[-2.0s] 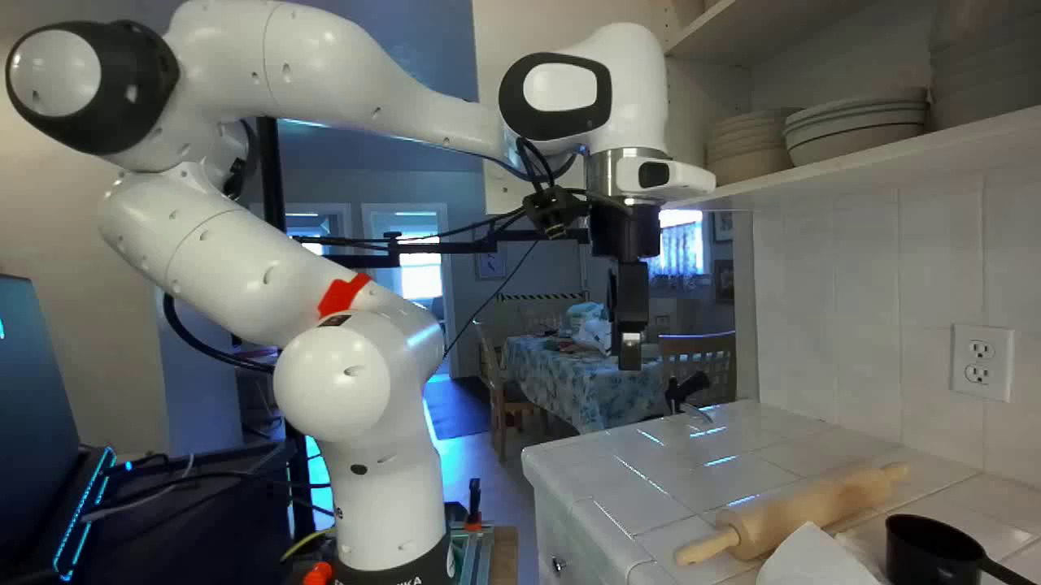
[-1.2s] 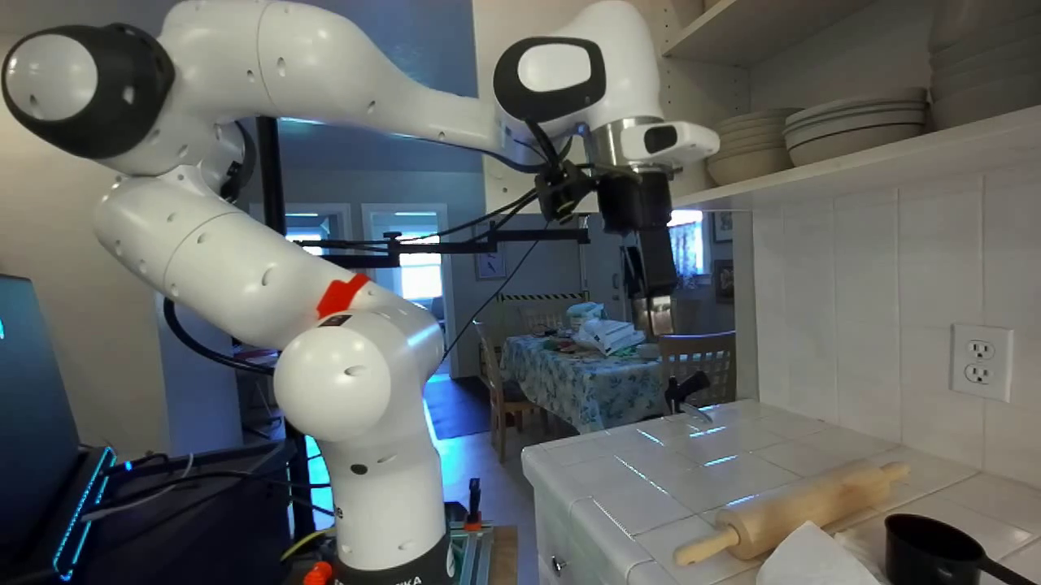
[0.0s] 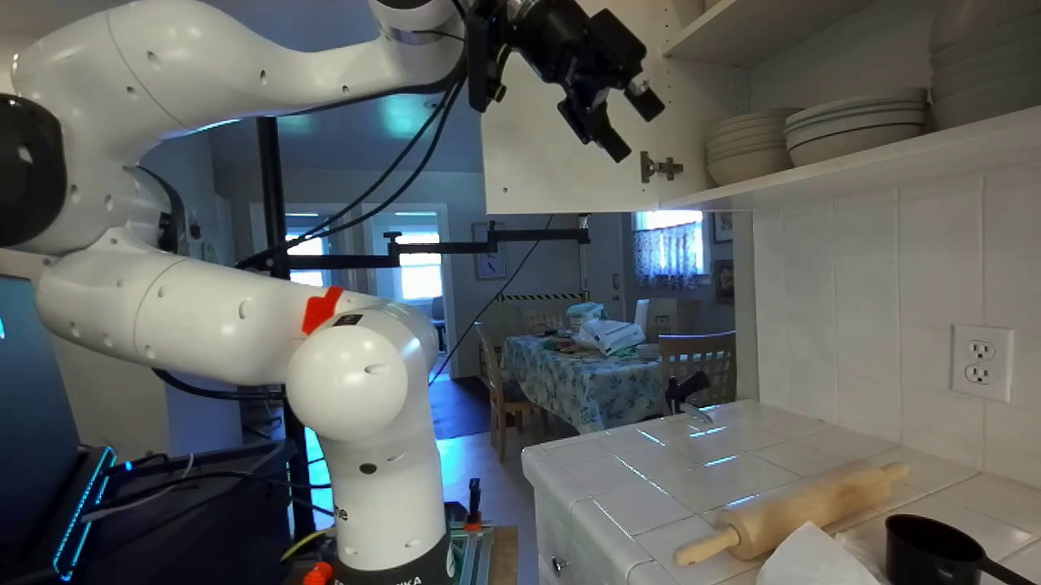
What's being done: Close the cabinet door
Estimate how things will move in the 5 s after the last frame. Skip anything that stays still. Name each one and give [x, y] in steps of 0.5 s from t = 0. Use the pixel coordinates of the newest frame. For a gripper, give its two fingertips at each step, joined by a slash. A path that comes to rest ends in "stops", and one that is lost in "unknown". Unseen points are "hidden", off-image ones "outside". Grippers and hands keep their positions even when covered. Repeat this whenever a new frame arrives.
gripper: [658, 113]/[627, 154] [669, 83]/[636, 128] [653, 61]/[613, 98] [641, 21]/[597, 60] outside/[608, 15] outside/[609, 3] outside/[582, 11] outside outside/[539, 4] outside/[527, 12] [544, 5]/[496, 21]

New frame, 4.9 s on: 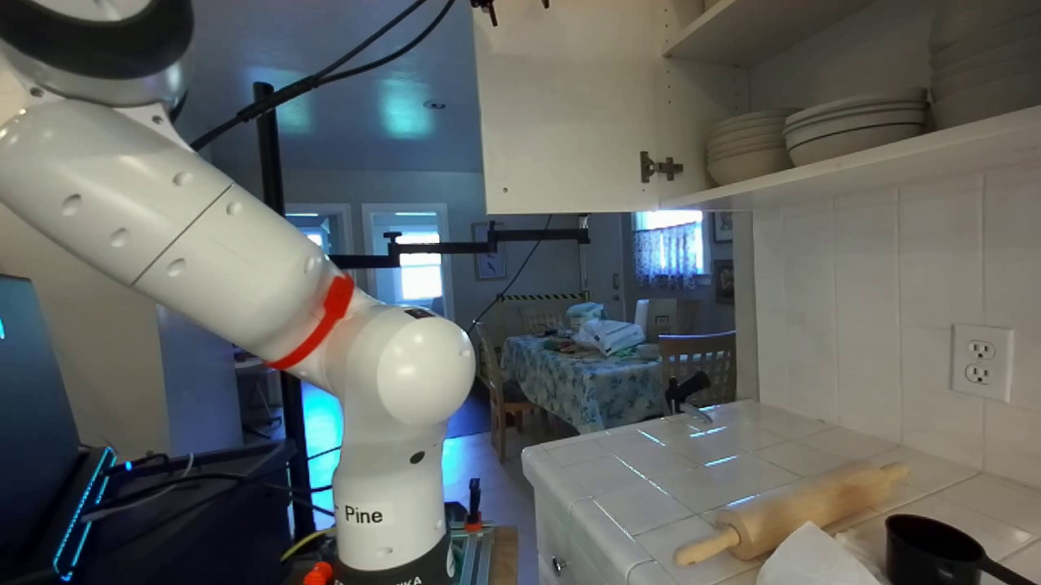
white cabinet door: [568, 101] [568, 101] [568, 101] [568, 101] [568, 101] [568, 101] [569, 101] [573, 100] [578, 99] [584, 98] [593, 97]
gripper: [547, 6]/[499, 23] outside/[495, 10] outside/[466, 5] outside/[456, 4] outside/[450, 10] outside/[470, 13] outside/[489, 15] outside/[488, 6] outside outside outside

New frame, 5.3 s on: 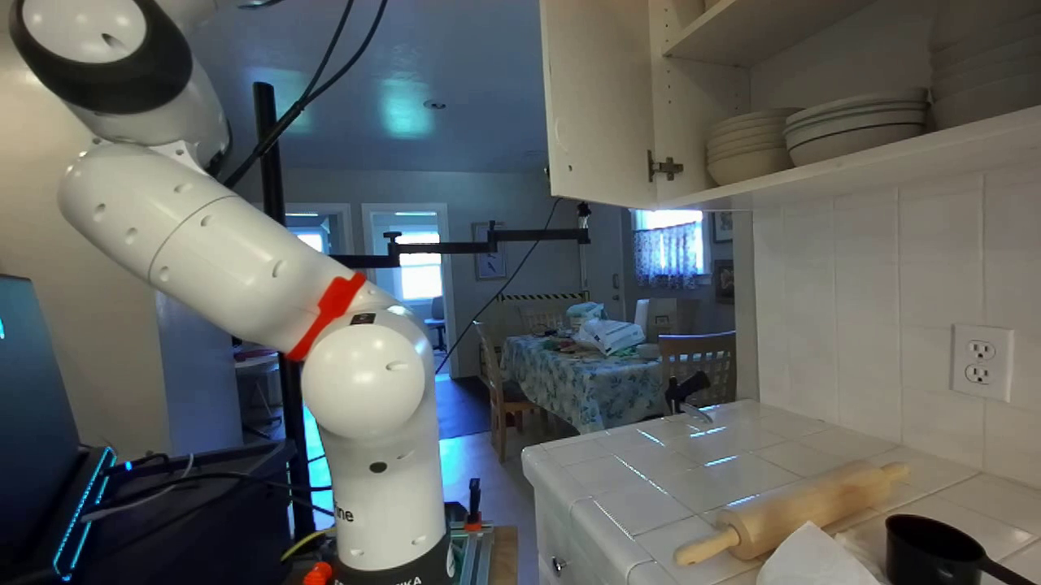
white cabinet door: [600, 96] [618, 94] [620, 94] [621, 94] [600, 96] [579, 99] [567, 101] stops

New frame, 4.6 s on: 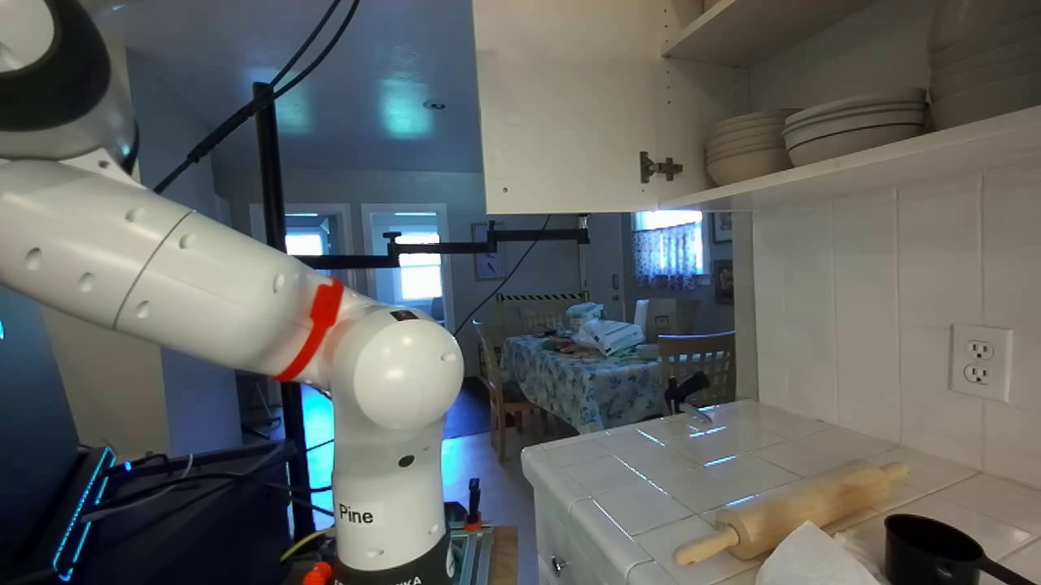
white cabinet door: [568, 101] [568, 101] [568, 101] [568, 101] [568, 101] [569, 101] [573, 100] [578, 99] [586, 98] [595, 96] [603, 96]
gripper: outside outside outside outside/[467, 7] outside/[481, 7] outside/[497, 0] outside outside outside outside outside

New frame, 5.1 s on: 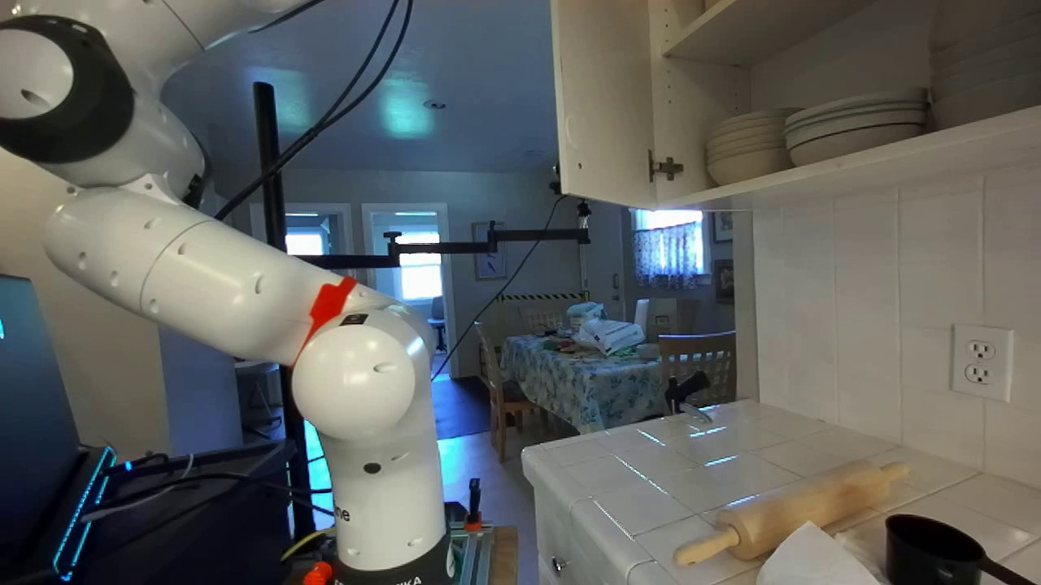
white cabinet door: [605, 96] [619, 94] [629, 94] [641, 94] [657, 94] [671, 94] [682, 93] [688, 93] [693, 93] [709, 92] [725, 91]

